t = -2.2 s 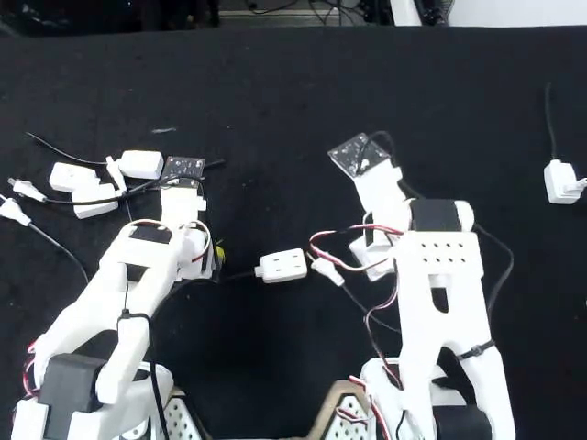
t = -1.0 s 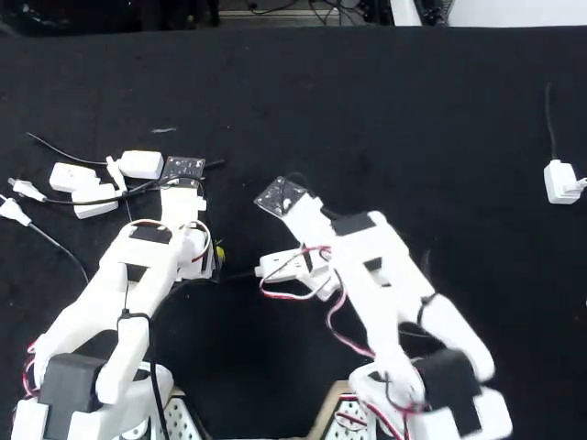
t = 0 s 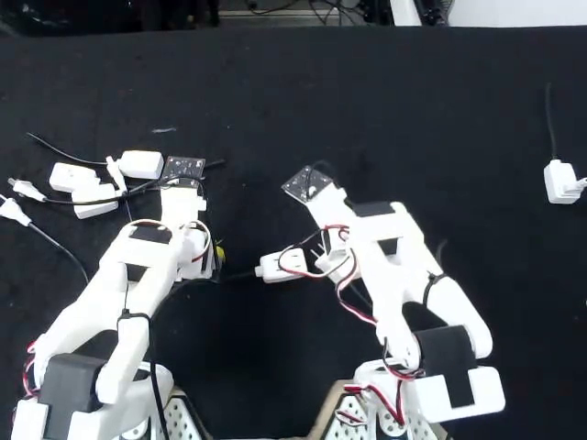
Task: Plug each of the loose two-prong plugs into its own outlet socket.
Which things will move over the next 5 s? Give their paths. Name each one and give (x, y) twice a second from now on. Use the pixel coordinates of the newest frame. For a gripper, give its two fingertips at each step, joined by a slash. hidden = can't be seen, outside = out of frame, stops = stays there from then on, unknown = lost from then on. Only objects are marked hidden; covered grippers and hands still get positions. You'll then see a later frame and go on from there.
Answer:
white two-prong plug with black cord: (327, 266) (325, 260) (316, 262) (313, 265) (312, 269) (320, 271) (331, 263) (315, 238) (285, 224) (263, 238) (249, 249)
left gripper: (220, 252)/(205, 251) (220, 252)/(205, 251) (220, 252)/(205, 251) (220, 252)/(205, 251) (220, 252)/(205, 251) (220, 252)/(205, 251) (220, 252)/(205, 251) (220, 252)/(205, 251) (211, 247)/(197, 246) (197, 236)/(186, 230) (193, 228)/(186, 221)
right gripper: (343, 271)/(335, 279) (339, 266)/(331, 273) (331, 267)/(323, 274) (327, 271)/(319, 278) (326, 274)/(318, 282) (334, 276)/(326, 283) (345, 268)/(337, 275) (328, 242)/(320, 250) (297, 229)/(289, 237) (275, 242)/(267, 250) (262, 253)/(254, 261)

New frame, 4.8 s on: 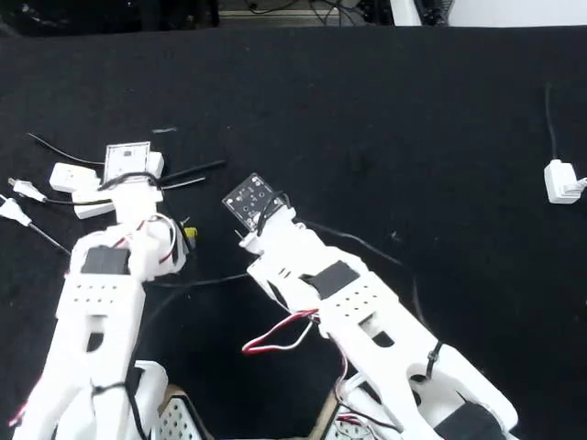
white two-prong plug with black cord: (254, 246) (241, 255) (240, 254) (230, 262) (231, 263) (231, 261) (230, 262) (232, 263) (233, 261) (230, 257) (229, 237)
left gripper: (194, 230)/(187, 220) (191, 225)/(183, 223) (216, 236)/(174, 230) (215, 243)/(175, 234) (215, 237)/(174, 232) (213, 234)/(172, 230) (212, 236)/(172, 233) (214, 240)/(176, 236) (216, 242)/(178, 237) (219, 248)/(188, 244) (230, 268)/(220, 262)
right gripper: (267, 249)/(259, 258) (255, 258)/(247, 267) (254, 258)/(246, 267) (244, 266)/(236, 275) (245, 268)/(235, 278) (245, 267)/(234, 277) (243, 267)/(232, 276) (244, 267)/(233, 277) (246, 265)/(235, 275) (245, 263)/(235, 272) (252, 248)/(243, 258)

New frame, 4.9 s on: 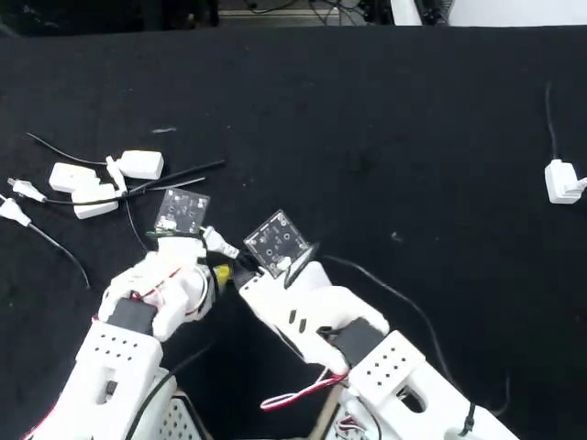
white two-prong plug with black cord: (218, 242) (271, 219) hidden hidden hidden hidden hidden hidden (234, 254) hidden (229, 257)
left gripper: (230, 269)/(220, 261) (231, 268)/(221, 263) (227, 264)/(217, 260) (223, 260)/(214, 257) (223, 260)/(214, 257) (223, 260)/(214, 257) (220, 255)/(206, 252) (214, 243)/(186, 240) (207, 230)/(167, 228) (214, 238)/(176, 232) (216, 238)/(176, 233)
right gripper: (243, 253)/(234, 262) (288, 230)/(278, 239) (332, 250)/(322, 259) (366, 265)/(356, 274) (360, 261)/(350, 269) (360, 259)/(351, 267) (341, 258)/(333, 266) (295, 258)/(287, 266) (249, 258)/(240, 266) (236, 257)/(228, 266) (240, 260)/(231, 270)

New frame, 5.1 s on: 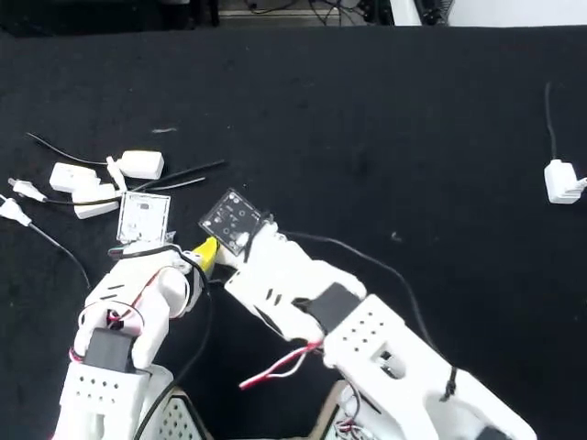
white two-prong plug with black cord: (229, 257) (235, 254) (267, 250) (307, 252) (312, 250) (310, 251) (308, 255) (307, 259) (289, 245) (268, 225) (233, 231)
left gripper: (216, 237)/(175, 233) (215, 239)/(176, 233) (217, 240)/(177, 236) (217, 240)/(177, 236) (217, 240)/(177, 236) (217, 240)/(177, 236) (217, 240)/(177, 236) (217, 240)/(177, 236) (217, 239)/(176, 234) (216, 238)/(175, 233) (183, 222)/(141, 227)
right gripper: (242, 261)/(232, 270) (247, 259)/(236, 268) (280, 256)/(270, 265) (320, 258)/(312, 266) (327, 257)/(318, 264) (325, 258)/(316, 265) (323, 262)/(315, 269) (321, 265)/(313, 272) (303, 250)/(295, 257) (281, 230)/(273, 238) (246, 235)/(238, 244)

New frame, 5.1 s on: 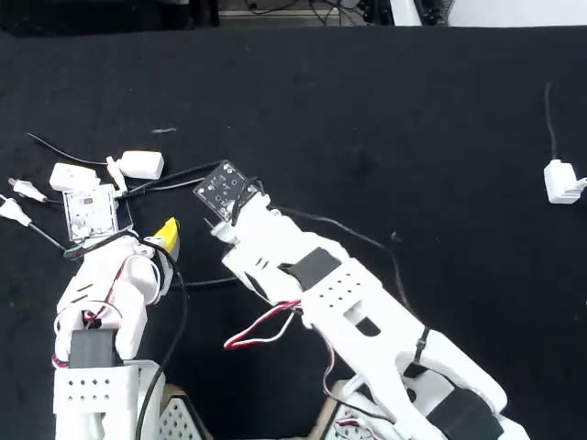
white two-prong plug with black cord: (226, 234) (216, 241) (218, 242) (218, 242) (217, 243) (220, 241) (228, 236) (251, 239) (249, 255) hidden hidden
left gripper: (174, 218)/(132, 225) (203, 225)/(162, 226) (203, 225)/(162, 225) (202, 224)/(162, 224) (202, 227)/(163, 227) (204, 232)/(164, 231) stops
right gripper: (238, 237)/(230, 247) (229, 245)/(221, 254) (231, 247)/(222, 256) (231, 247)/(222, 256) (231, 247)/(222, 256) (232, 245)/(222, 254) (239, 241)/(229, 250) (263, 244)/(253, 253) (261, 258)/(252, 267) (272, 262)/(263, 271) (306, 255)/(298, 263)

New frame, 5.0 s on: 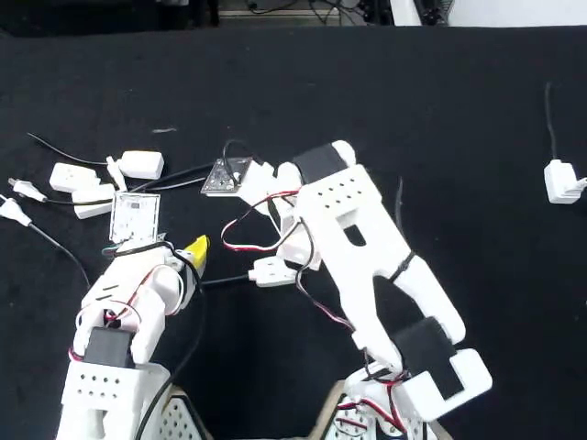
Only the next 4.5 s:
left gripper: (205, 235)/(165, 234) (209, 237)/(169, 234) (213, 239)/(174, 235) (216, 241)/(177, 236) stops
right gripper: (306, 255)/(298, 263) (281, 255)/(273, 263) (257, 254)/(248, 263) (244, 254)/(235, 263) (284, 254)/(275, 263) (294, 254)/(286, 263) (299, 255)/(291, 264) (297, 247)/(289, 255) (294, 239)/(286, 247) (295, 245)/(287, 253)

